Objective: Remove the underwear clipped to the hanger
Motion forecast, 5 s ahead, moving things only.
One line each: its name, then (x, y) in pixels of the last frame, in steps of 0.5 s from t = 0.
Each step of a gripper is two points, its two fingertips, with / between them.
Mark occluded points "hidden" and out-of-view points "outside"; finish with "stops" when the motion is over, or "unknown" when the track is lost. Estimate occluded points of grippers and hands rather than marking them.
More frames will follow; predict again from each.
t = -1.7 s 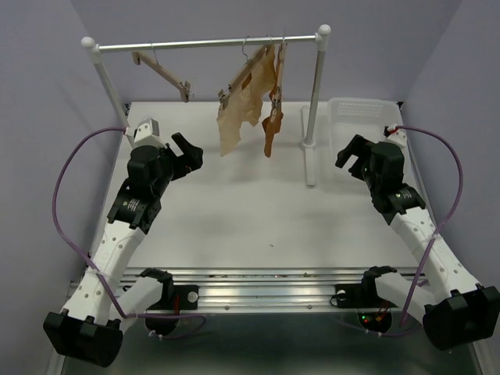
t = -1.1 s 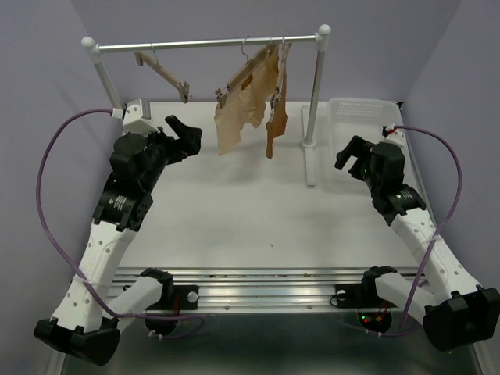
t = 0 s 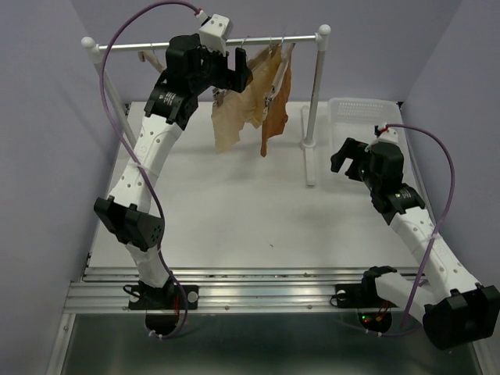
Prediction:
wooden clip hanger: (244, 73) (244, 72) (244, 72) (244, 72) (244, 67) (241, 65) (229, 77) (213, 116) (211, 168) (225, 200) (227, 203)
beige underwear: (243, 100) (243, 100) (243, 99) (243, 99) (243, 95) (240, 94) (230, 106) (215, 141) (216, 188) (232, 220) (233, 221)
robot's left gripper: (224, 61)/(251, 71) (226, 67)/(251, 78) (226, 68)/(250, 78) (234, 69)/(246, 74) (240, 71)/(243, 72) (235, 62)/(237, 64) (223, 84)/(226, 86) (203, 122)/(206, 122) (206, 180)/(209, 181) (219, 206)/(221, 208) (220, 210)/(222, 212)
robot's right gripper: (333, 156)/(359, 163) (334, 156)/(359, 163) (336, 156)/(362, 163) (337, 156)/(364, 163) (340, 155)/(367, 162) (342, 154)/(368, 162) (339, 155)/(365, 161) (317, 160)/(341, 157) (282, 179)/(289, 157) (279, 177)/(276, 152) (277, 181)/(270, 159)

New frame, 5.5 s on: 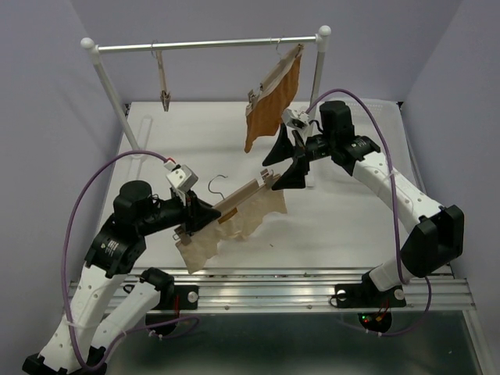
wooden clip hanger: (227, 203) (226, 203) (225, 202) (224, 203) (223, 205) (223, 205) (221, 196) (223, 182) (232, 169) (244, 161) (251, 164)
beige underwear: (232, 221) (231, 222) (230, 222) (230, 223) (230, 226) (191, 257) (196, 252) (205, 247) (216, 243) (225, 240) (228, 239)
robot's left gripper: (219, 210)/(221, 212) (218, 210)/(220, 212) (218, 210)/(219, 212) (216, 211)/(218, 213) (217, 212)/(218, 214) (216, 211)/(218, 213) (216, 202)/(218, 204) (218, 194)/(220, 195) (231, 173)/(232, 174) (240, 170)/(242, 171) (249, 172)/(250, 173)
robot's right gripper: (271, 188)/(262, 166) (270, 192)/(258, 171) (269, 192)/(258, 172) (266, 188)/(259, 174) (261, 181)/(260, 177) (260, 180)/(258, 175) (255, 177)/(254, 157) (265, 142)/(284, 129) (260, 163)/(270, 153) (253, 153)/(255, 147) (249, 147)/(248, 146)

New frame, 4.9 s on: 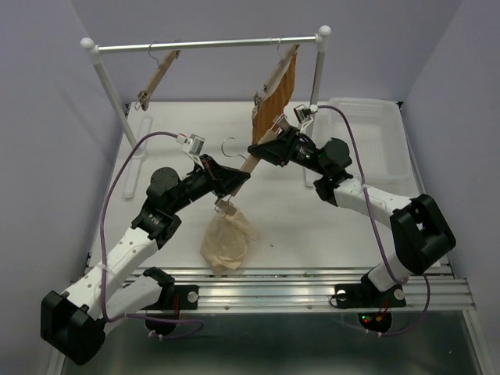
wooden clip hanger: (250, 163) (257, 169) (257, 173) (258, 165) (259, 163) (258, 162) (256, 161) (254, 159) (253, 155) (255, 151) (257, 149)
beige underwear: (227, 240) (232, 236) (289, 228) (284, 233) (282, 233) (279, 232) (278, 231) (275, 229) (271, 225) stops
robot's left gripper: (248, 172)/(249, 173) (242, 174)/(256, 180) (232, 183)/(248, 187) (234, 198)/(247, 203) (243, 204)/(252, 209) (246, 206)/(252, 210) (247, 207)/(250, 209) (244, 201)/(248, 203) (244, 198)/(248, 200) (247, 195)/(251, 197) (243, 193)/(253, 198)
robot's right gripper: (248, 148)/(248, 147) (248, 146)/(248, 145) (246, 144)/(246, 144) (252, 134)/(252, 134) (252, 133)/(252, 134) (252, 132)/(252, 132) (250, 132)/(251, 132) (244, 145)/(247, 148) (247, 170)/(250, 167) (249, 159)/(249, 159) (249, 156)/(249, 156)

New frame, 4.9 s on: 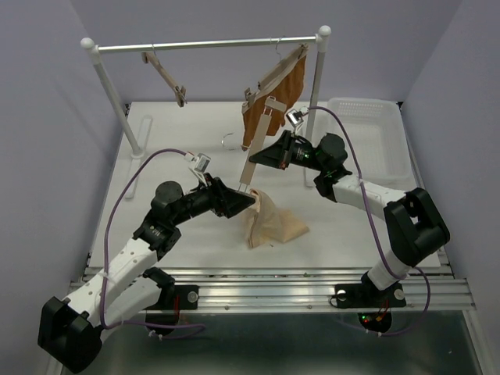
wooden clip hanger: (256, 149) (258, 150) (259, 149) (258, 151) (257, 152) (256, 151) (255, 146) (257, 149) (243, 144) (231, 141) (227, 142)
beige underwear: (270, 222) (270, 221) (270, 221) (269, 221) (268, 221) (263, 219) (252, 216) (246, 220) (246, 211) (262, 195) (283, 173)
robot's left gripper: (244, 193)/(254, 198) (242, 191)/(250, 195) (241, 192)/(245, 193) (240, 191)/(244, 192) (238, 188)/(242, 189) (234, 184)/(238, 184) (230, 180)/(234, 181) (227, 180)/(231, 182) (223, 181)/(226, 182) (214, 180)/(217, 181) (213, 181)/(217, 181)
robot's right gripper: (249, 157)/(249, 157) (251, 156)/(251, 156) (252, 156)/(252, 156) (251, 157)/(252, 158) (250, 163)/(252, 165) (249, 169)/(251, 170) (254, 202)/(254, 188) (244, 211)/(241, 191) (239, 190)/(239, 190) (254, 185)/(254, 185) (292, 147)/(292, 147)

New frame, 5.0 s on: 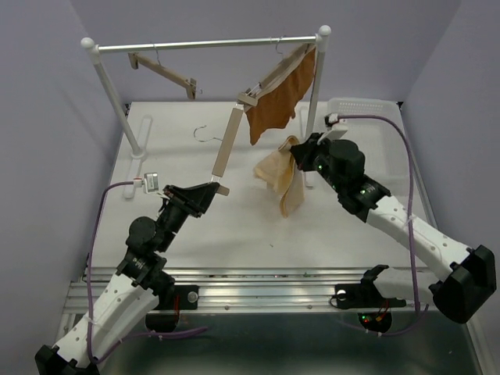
wooden clip hanger: (227, 142) (218, 140) (203, 138) (216, 142) (233, 145) (245, 145) (245, 146) (246, 150) (251, 157) (250, 156) (231, 138)
beige underwear: (283, 173) (340, 144) (359, 149) stops
brown underwear with hanger: (281, 93) (274, 95) (275, 100) (275, 104) (276, 101) (276, 91) stops
robot's left gripper: (213, 181)/(217, 181) (199, 179)/(205, 180) (186, 180)/(193, 181) (191, 183)/(197, 185) (212, 184)/(217, 186) (219, 182)/(223, 184) (220, 184)/(224, 187) (217, 182)/(231, 188) (232, 180)/(244, 186) (237, 178)/(244, 183) (235, 178)/(236, 179)
robot's right gripper: (292, 146)/(292, 146) (365, 107)/(365, 107) (371, 118)/(371, 118) (339, 119)/(362, 126) (271, 147)/(279, 137) (245, 146)/(251, 141) (241, 135)/(242, 134) (239, 143)/(239, 142) (242, 151)/(242, 150) stops

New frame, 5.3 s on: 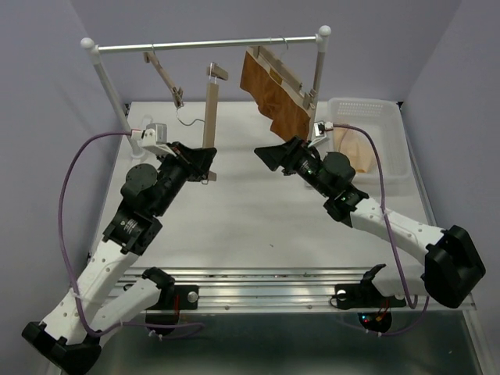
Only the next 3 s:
wooden clip hanger: (210, 119) (204, 100) (199, 81) (194, 62) (188, 64) (185, 68) (183, 72)
brown underwear with hanger: (280, 93) (279, 94) (278, 95) (277, 95) (276, 98) (274, 101) (273, 105)
robot's left gripper: (212, 148)/(214, 148) (210, 146)/(212, 145) (207, 107)/(210, 107) (197, 82)/(200, 81) (187, 79)/(189, 79) (186, 82)/(189, 82) (173, 98)/(202, 93)
robot's right gripper: (255, 148)/(268, 150) (270, 150)/(287, 154) (274, 149)/(292, 153) (278, 149)/(296, 153) (277, 150)/(296, 154) (276, 151)/(295, 155) (280, 152)/(300, 155)

